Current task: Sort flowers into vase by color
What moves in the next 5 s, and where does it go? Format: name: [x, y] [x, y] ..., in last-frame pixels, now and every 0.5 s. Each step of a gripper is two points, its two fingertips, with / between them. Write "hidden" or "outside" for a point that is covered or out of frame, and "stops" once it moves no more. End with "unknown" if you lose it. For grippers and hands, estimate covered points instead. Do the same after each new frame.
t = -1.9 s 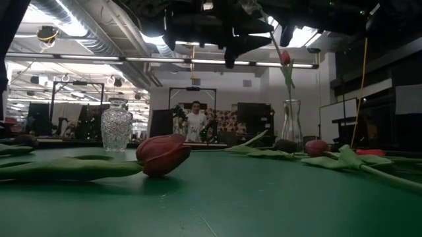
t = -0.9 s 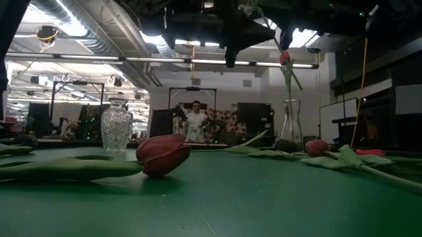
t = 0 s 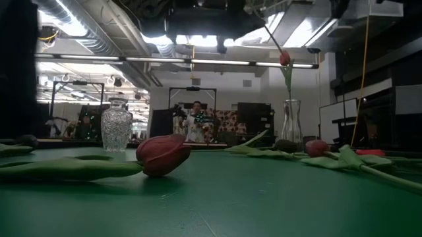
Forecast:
red tulip with closed bud: [260, 16] [263, 21] [265, 51] [270, 49] [271, 50] [271, 52] [272, 52] [273, 53] [274, 60] [276, 70] [277, 81]
robot's left gripper: [265, 22]/[265, 22] [277, 40]/[277, 40] [272, 60]/[272, 60] [278, 62]/[278, 62] [278, 64]/[278, 64] [279, 69]/[279, 69] [279, 70]/[279, 70] [280, 68]/[280, 68] [284, 72]/[284, 72] [283, 77]/[285, 76] [275, 88]/[281, 85]

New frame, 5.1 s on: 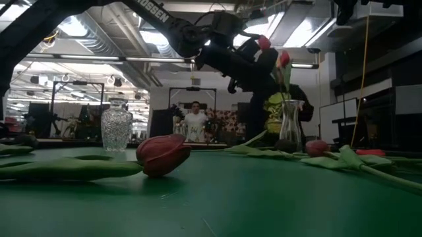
bright red tulip: [326, 154] [326, 154] [326, 154] [326, 154] [326, 154] [326, 154] [326, 153] [327, 152] [323, 139] [309, 98] [293, 42]
robot's left gripper: [273, 90]/[279, 87] [266, 91]/[272, 89] [264, 70]/[267, 66] [227, 39]/[228, 32] [199, 1]/outside [196, 2]/outside [196, 3]/outside [196, 3]/outside [196, 3]/outside [194, 10]/[195, 3] [196, 20]/[198, 15]
robot's right gripper: outside outside outside [309, 31]/[308, 41] [300, 116]/[303, 117] [317, 150]/[320, 147] [317, 157]/[320, 154] [318, 161]/[318, 161] [316, 151]/[316, 151] [294, 103]/[294, 103] [275, 39]/[275, 39]

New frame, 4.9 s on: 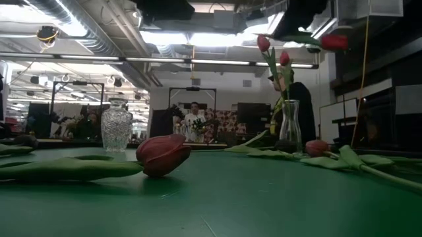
bright red tulip: [295, 40] [287, 54] [282, 53] [279, 52] [278, 51] [277, 50] [262, 31] [254, 2] hidden hidden hidden
robot's left gripper: [192, 17]/[194, 12] [223, 11]/[225, 9] [231, 51]/[234, 51] [233, 59]/[235, 59] [236, 61]/[236, 61] [238, 56]/[238, 56] [245, 43]/[245, 43] outside outside outside outside
robot's right gripper: [276, 40]/[276, 40] [273, 57]/[273, 57] [267, 56]/[267, 56] [263, 54]/[263, 54] [262, 52]/[262, 53] [262, 49]/[262, 52] outside outside outside outside outside

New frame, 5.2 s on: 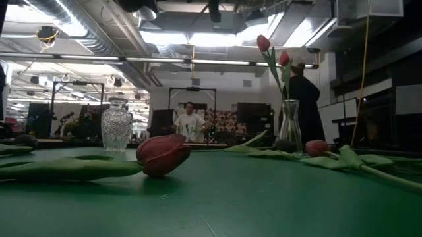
bright red tulip: hidden hidden hidden [284, 3] [298, 7] [319, 14] [308, 35] [299, 57] [295, 74] [294, 90] [294, 91]
robot's left gripper: outside outside outside outside [217, 11]/[220, 2] outside outside outside [185, 5]/outside [204, 50]/[207, 48] [226, 103]/[229, 102]
robot's right gripper: outside outside outside outside outside [320, 15]/[320, 16] [304, 46]/[304, 46] [295, 64]/[295, 65] [288, 63]/[295, 68] [305, 37]/[311, 46] [313, 35]/[319, 45]

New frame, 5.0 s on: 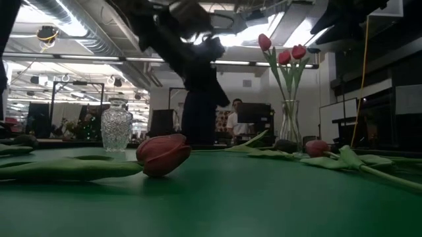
black tulip: [247, 147] [247, 147] [247, 147] [245, 148] [239, 142] [227, 100] [198, 29] [171, 4] [162, 1] stops
robot's left gripper: [227, 106]/[229, 104] [227, 131]/[229, 130] [227, 136]/[229, 136] [233, 156]/[235, 156] [227, 156]/[227, 156] [221, 106]/[222, 106] outside outside outside outside outside
robot's right gripper: [313, 35]/[319, 45] [313, 35]/[319, 45] [312, 34]/[318, 44] [312, 34]/[318, 44] [312, 31]/[317, 43] [310, 4]/[311, 20] outside outside/[221, 1] outside/[174, 10] outside outside/[170, 7]

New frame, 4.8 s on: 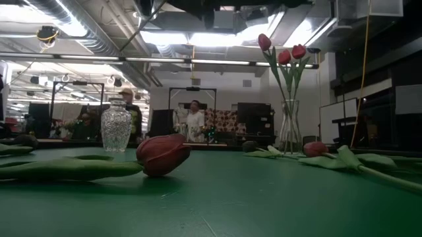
black tulip: [164, 1] [164, 1] [167, 4] [162, 16] [148, 33] [144, 46] [142, 48] [138, 37] [136, 37] [137, 48] [138, 54]
robot's right gripper: outside/[169, 2] outside/[169, 3] [168, 0]/[169, 1] [170, 17]/[171, 17] [140, 41]/[140, 41] [145, 50]/[145, 50] [142, 63]/[142, 63] [136, 41]/[136, 41] [136, 40]/[137, 40] [137, 54]/[137, 54] [134, 54]/[139, 59]

